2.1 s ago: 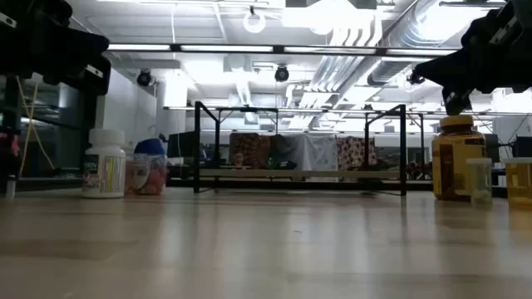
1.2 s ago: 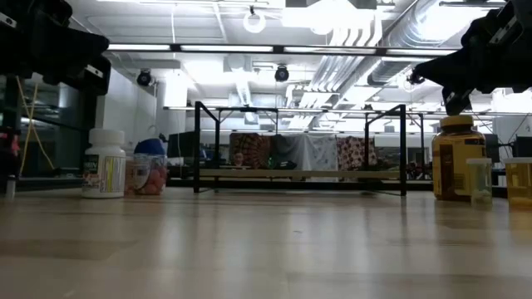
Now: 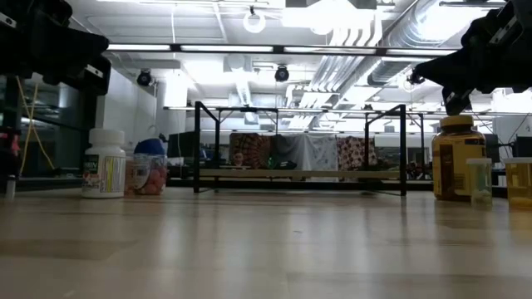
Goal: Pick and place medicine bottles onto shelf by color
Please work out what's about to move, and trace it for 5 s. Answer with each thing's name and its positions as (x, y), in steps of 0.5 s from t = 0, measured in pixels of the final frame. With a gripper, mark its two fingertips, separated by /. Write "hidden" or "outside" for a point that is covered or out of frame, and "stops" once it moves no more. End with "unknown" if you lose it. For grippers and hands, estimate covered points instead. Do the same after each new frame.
robot's left gripper: (103, 41)/(103, 41) (103, 41)/(103, 41) (103, 41)/(103, 41) (103, 41)/(103, 41) (103, 41)/(103, 41) (107, 43)/(107, 43) (119, 35)/(119, 34) (135, 27)/(116, 2) (139, 67)/(133, 50) (122, 120)/(107, 116) (118, 131)/(108, 131)

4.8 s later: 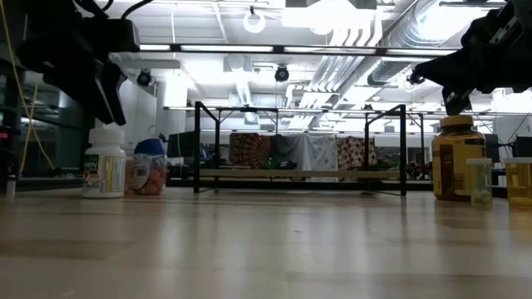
small white pill bottle: (104, 164) (104, 164) (104, 164) (151, 109) (198, 54) (212, 85) (226, 116) (240, 147) (241, 147) (243, 150) (244, 151)
robot's left gripper: (123, 124)/(110, 123) (112, 139)/(102, 136) (110, 148)/(102, 145) (122, 123)/(119, 115) (197, 49)/(198, 35) (240, 107)/(246, 105) (243, 133)/(250, 132) (237, 135)/(246, 135) (237, 136)/(247, 135) (237, 142)/(248, 141) (243, 124)/(254, 123)

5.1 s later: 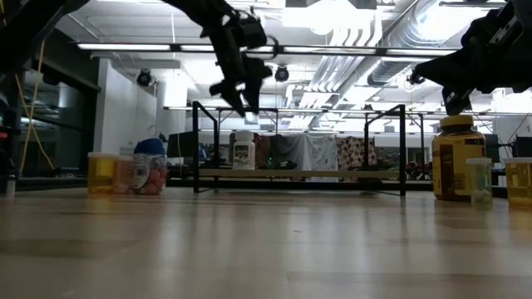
robot's left gripper: (245, 116)/(256, 114) (263, 55)/(271, 46) outside outside outside outside stops
robot's right gripper: (416, 72)/(416, 72) (416, 72)/(416, 72) (416, 72)/(416, 72) (416, 72)/(416, 72) (417, 17)/(417, 18) (420, 74)/(427, 86) (432, 100)/(448, 104) (434, 101)/(446, 106) (431, 100)/(450, 108) (439, 113)/(465, 118) (440, 126)/(469, 128)

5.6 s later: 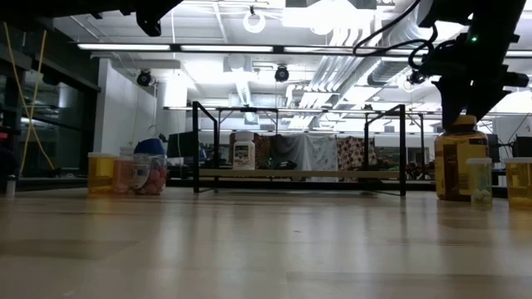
large yellow supplement bottle: (462, 159) (401, 130) (352, 112) (349, 135) (353, 143) stops
robot's right gripper: (447, 128)/(465, 129) (415, 78)/(425, 89) (343, 82)/(351, 86) (335, 114)/(346, 114) (343, 122)/(357, 123) (341, 122)/(357, 122) (341, 122)/(357, 122) (343, 106)/(361, 105) (338, 69)/(349, 77) (397, 30)/(399, 62) (526, 40)/outside

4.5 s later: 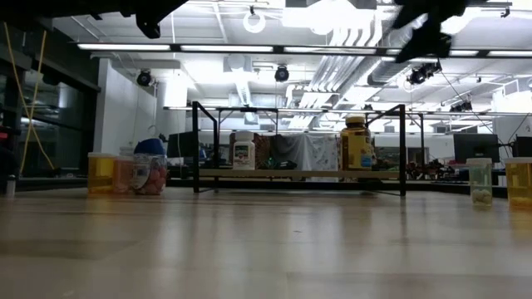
robot's right gripper: (397, 30)/(399, 62) (526, 40)/outside outside outside outside outside outside outside outside outside (485, 25)/(496, 45)

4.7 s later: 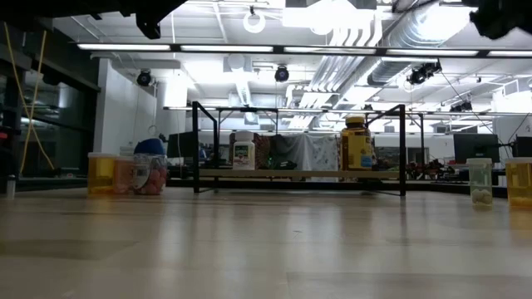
large white bottle with red label: hidden hidden (362, 123) (361, 139) (358, 141) stops
robot's right gripper: outside (409, 28)/(420, 45) (362, 92)/(372, 91) (357, 118)/(367, 116) (350, 120)/(364, 118) (347, 89)/(361, 91) (323, 36)/(330, 54) (333, 19)/(332, 44) (333, 29)/(334, 52) stops

